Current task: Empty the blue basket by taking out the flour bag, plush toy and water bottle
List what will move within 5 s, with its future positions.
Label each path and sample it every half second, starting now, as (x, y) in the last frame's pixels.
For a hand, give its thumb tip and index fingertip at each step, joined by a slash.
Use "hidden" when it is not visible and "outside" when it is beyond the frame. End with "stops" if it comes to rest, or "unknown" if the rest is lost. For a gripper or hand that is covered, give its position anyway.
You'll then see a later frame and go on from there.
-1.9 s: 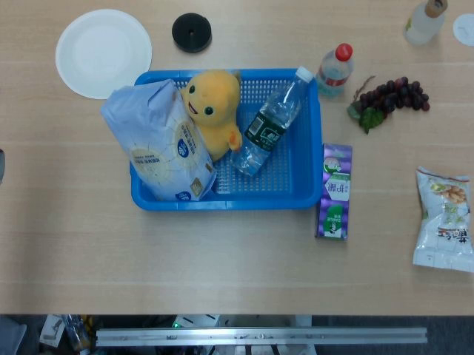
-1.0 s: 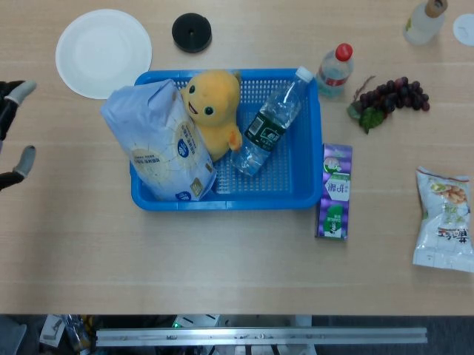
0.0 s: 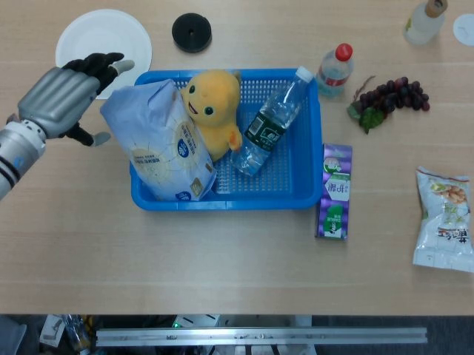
light blue flour bag: (161, 140) (162, 140) (167, 146) (151, 132) (124, 99) (83, 62) (40, 44) (39, 88) (72, 106) (100, 116) (110, 104)
yellow plush toy: (211, 114) (211, 114) (211, 114) (209, 117) (209, 116) (209, 117) (209, 118) (209, 118) (209, 118) (225, 122) (230, 123)
green-label water bottle: (270, 124) (270, 124) (270, 124) (270, 124) (270, 124) (270, 124) (270, 124) (270, 124) (270, 124) (287, 125) (291, 126)
blue plastic basket: (227, 140) (227, 140) (227, 141) (227, 142) (227, 143) (227, 143) (227, 143) (227, 143) (227, 143) (245, 146) (249, 147)
left robot hand: (109, 135)/(133, 64) (133, 138)/(161, 73) (150, 134)/(170, 89) (132, 117)/(147, 72) (98, 86)/(104, 37) (51, 50)/(43, 5) (11, 35)/(0, 0) (18, 73)/(9, 30) (59, 89)/(58, 49) (89, 96)/(90, 58) (99, 94)/(99, 17)

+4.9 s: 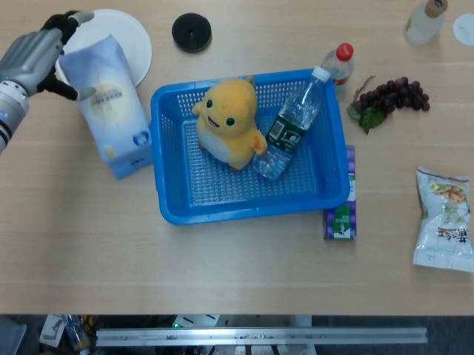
light blue flour bag: (110, 106) (108, 98) stops
yellow plush toy: (230, 123) (230, 123) (230, 123) (230, 123) (230, 123) (230, 123) (233, 131) (287, 105) (358, 82) (437, 110) (461, 104)
green-label water bottle: (291, 126) (291, 126) (291, 126) (291, 126) (291, 126) (291, 126) (293, 127) (292, 127) (290, 127) (282, 138) (262, 153)
left robot hand: (95, 90)/(93, 15) (118, 107)/(122, 27) (107, 102)/(109, 18) (52, 108)/(40, 21) outside outside outside outside outside outside outside
right robot hand: outside outside outside (397, 170)/(361, 107) (343, 158)/(300, 87) (274, 147)/(228, 81) (245, 135)/(219, 101) (305, 108)/(287, 73) (388, 87)/(374, 45) (467, 109)/(457, 66) (466, 117)/(452, 48)

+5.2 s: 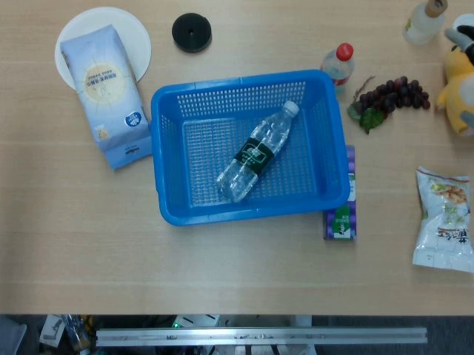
green-label water bottle: (257, 153) (262, 157) (262, 157) (262, 157) (262, 157) (267, 164) (262, 158) (274, 136) (364, 114) (427, 134) (416, 160)
right robot hand: (461, 115)/(446, 32) (367, 145)/(320, 77) (304, 165)/(248, 113) (284, 177)/(231, 136) (273, 179)/(229, 143) (267, 181)/(240, 158) (264, 172)/(239, 152) (280, 152)/(252, 126) (366, 133)/(343, 98) (432, 150)/(411, 115) (420, 175)/(396, 149)

